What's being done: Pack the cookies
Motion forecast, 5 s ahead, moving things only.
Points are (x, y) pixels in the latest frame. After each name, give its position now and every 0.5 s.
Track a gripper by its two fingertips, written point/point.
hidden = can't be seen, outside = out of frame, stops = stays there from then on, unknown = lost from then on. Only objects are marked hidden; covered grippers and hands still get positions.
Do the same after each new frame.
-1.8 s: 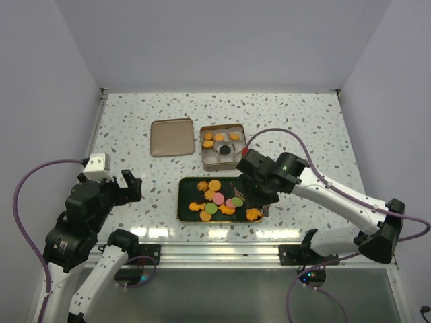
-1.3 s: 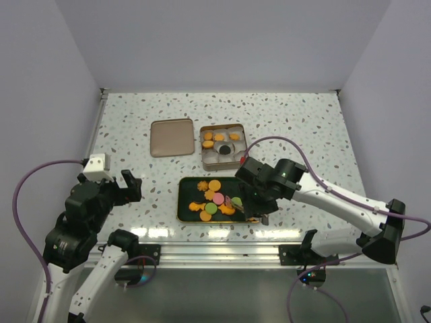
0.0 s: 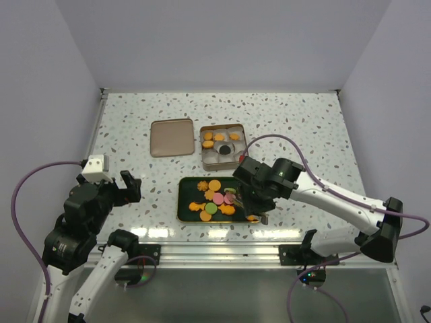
green round cookie: (230, 192) (223, 188) (222, 188) hidden (223, 186) (223, 186) (224, 186) (224, 185) (226, 177) (233, 143) (236, 143)
metal tongs: (247, 207) (243, 202) (234, 196) (233, 196) (235, 199) (238, 198) (239, 198) (239, 198) (239, 187) (243, 152) (244, 146)
robot's right gripper: (247, 215)/(257, 212) (245, 213)/(257, 210) (233, 205)/(245, 201) (232, 204)/(244, 200) (235, 206)/(247, 202) (235, 205)/(246, 202) (238, 208)/(250, 205) (237, 207)/(246, 205) (236, 196)/(244, 194) (242, 160)/(250, 159) (245, 153)/(253, 152)

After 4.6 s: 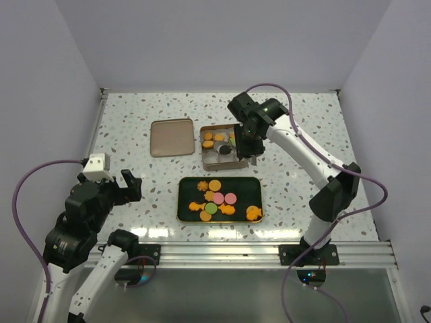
orange round cookie: (214, 185) (214, 185) (214, 185) (214, 185) (214, 185) (214, 185) (214, 185) (214, 185) (216, 185) (209, 162) (207, 142)
metal tongs: (243, 149) (244, 145) (244, 145) (248, 146) (242, 171) (233, 188) (230, 190) (227, 192) (228, 189) (221, 170) (219, 153)
robot's right gripper: (242, 158)/(250, 158) (244, 151)/(252, 151) (242, 152)/(253, 151) (246, 151)/(258, 150) (242, 176)/(254, 174) (231, 195)/(242, 192) (228, 199)/(239, 196) (226, 200)/(237, 196) (228, 199)/(237, 196) (219, 171)/(228, 168) (218, 161)/(227, 159)

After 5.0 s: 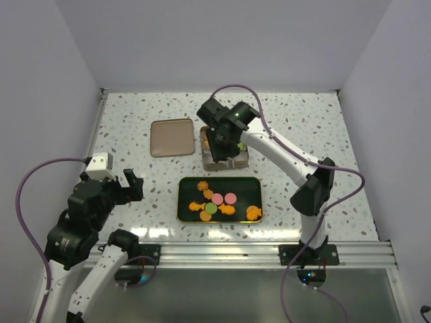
orange round cookie: (207, 142) (211, 153) hidden hidden hidden hidden hidden hidden hidden (215, 159) (215, 159)
orange swirl cookie: (203, 186) (203, 186) (203, 186) (203, 186) (203, 186) (203, 186) (202, 186) hidden (187, 157) (205, 140) hidden
metal tongs: (219, 153) (221, 159) (220, 159) (219, 162) (216, 177) (214, 192) (213, 194) (213, 195) (202, 174) (218, 152) (231, 156)
robot's right gripper: (218, 161)/(227, 159) (221, 165)/(230, 162) (220, 168)/(231, 164) (219, 165)/(230, 162) (218, 193)/(229, 189) (215, 200)/(226, 195) (213, 202)/(224, 197) (215, 203)/(223, 199) (200, 183)/(209, 180) (219, 156)/(227, 154) (234, 163)/(242, 161)

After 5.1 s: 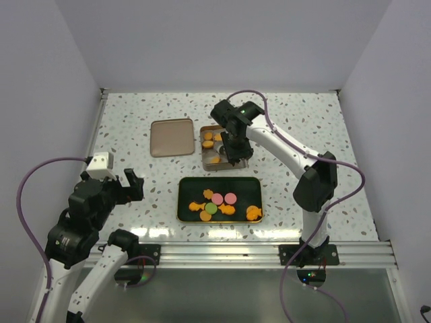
orange flower cookie: (208, 194) (208, 194) (208, 194) (208, 194) (208, 194) (208, 193) (208, 192) (208, 188) (203, 170) hidden hidden
metal tongs: (234, 157) (234, 158) (234, 156) (221, 170) (222, 193) (223, 198) (222, 202) (221, 200) (223, 171) (244, 153) (246, 158)
robot's right gripper: (235, 164)/(243, 162) (235, 165)/(245, 163) (234, 164)/(246, 161) (221, 176)/(233, 172) (221, 202)/(232, 197) (221, 206)/(231, 201) (221, 208)/(231, 203) (224, 210)/(232, 206) (216, 175)/(225, 172) (246, 161)/(254, 160) (247, 167)/(255, 166)

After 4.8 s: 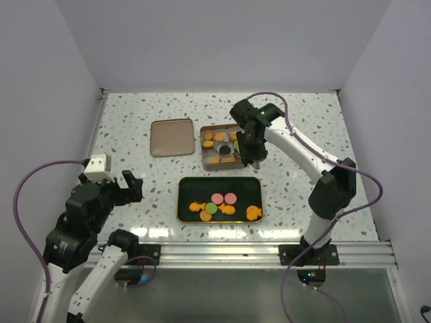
metal tongs: (246, 158) (246, 159) (254, 149) (276, 150) (285, 169) (280, 181) stops
robot's left gripper: (114, 180)/(141, 179) (114, 180)/(141, 179) (114, 180)/(141, 179) (115, 180)/(142, 180) (115, 180)/(142, 180) (115, 180)/(142, 180) (115, 180)/(142, 180) (116, 179)/(143, 179) (124, 171)/(150, 168) (138, 149)/(161, 146) (135, 144)/(153, 142)
robot's right gripper: (247, 165)/(255, 163) (246, 168)/(256, 167) (247, 150)/(258, 149) (277, 163)/(288, 164) (279, 180)/(289, 182) (273, 193)/(283, 196) (268, 193)/(287, 198) (268, 163)/(291, 169) (254, 159)/(274, 161) (262, 170)/(282, 172) (273, 171)/(295, 174)

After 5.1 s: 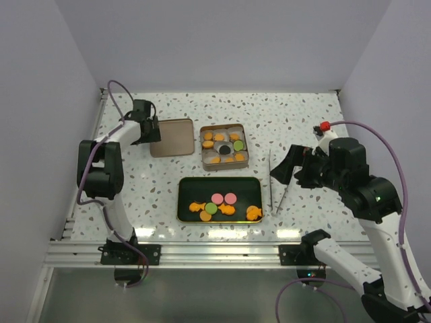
brown square tin lid: (172, 138) (173, 136) (169, 115) (148, 90) (143, 84) (140, 89) (143, 92) (143, 92) (143, 93) (139, 94) (136, 96)
robot's left gripper: (138, 143)/(154, 141) (150, 142)/(151, 141) (149, 134)/(149, 134) (119, 97)/(119, 97) (110, 94)/(110, 94) (106, 97)/(106, 97) (106, 95)/(106, 95) (107, 90)/(107, 90) (103, 90)/(103, 90) (99, 90)/(99, 90) (98, 97)/(102, 97)
robot's right gripper: (272, 171)/(294, 174) (268, 169)/(291, 171) (263, 165)/(284, 168) (228, 113)/(238, 131) (187, 90)/(191, 118) (181, 71)/(179, 100) (176, 81)/(179, 111) (172, 96)/(179, 126) (170, 95)/(175, 124) (165, 96)/(166, 111) (160, 93)/(160, 99)

